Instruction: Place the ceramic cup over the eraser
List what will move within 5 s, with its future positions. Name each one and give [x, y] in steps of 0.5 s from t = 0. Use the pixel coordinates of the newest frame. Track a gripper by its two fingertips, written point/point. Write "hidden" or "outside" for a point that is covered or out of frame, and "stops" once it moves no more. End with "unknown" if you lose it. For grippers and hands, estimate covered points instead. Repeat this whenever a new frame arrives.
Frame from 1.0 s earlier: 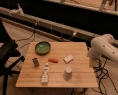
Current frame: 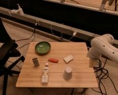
robot's right gripper: [91, 68]/[88, 57] [91, 68]/[88, 57] [91, 68]/[88, 57] [90, 66]/[88, 58] [91, 67]/[89, 59] [90, 67]/[88, 59] [89, 67]/[87, 59] [89, 68]/[86, 60] [90, 70]/[87, 62] [88, 69]/[86, 61] [89, 72]/[86, 64]

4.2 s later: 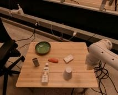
white ceramic cup: [68, 73] [68, 73] [67, 73] [67, 73] [67, 73] [66, 73] [66, 73] [66, 74] stops
robot's right gripper: [89, 70]/[87, 62] [88, 72]/[85, 63] [87, 73]/[85, 65] [84, 74]/[81, 66] [84, 76]/[82, 67] [83, 77]/[80, 68] [81, 79]/[77, 65] [77, 79]/[73, 66] [71, 79]/[67, 68] [72, 77]/[69, 70] [66, 75]/[64, 68]

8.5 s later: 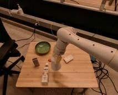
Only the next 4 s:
white ceramic cup: [56, 64] [52, 61] [49, 58] [45, 55] [43, 54] [40, 53] [37, 51] [35, 52] [36, 52]
robot's right gripper: [55, 62]/[54, 58] [51, 65]/[51, 64] [49, 60]/[49, 59] [46, 52]/[46, 52] [43, 54]/[41, 48] [40, 52]/[39, 46] [37, 51]/[36, 46] [35, 51]/[33, 46] [37, 51]/[35, 46]

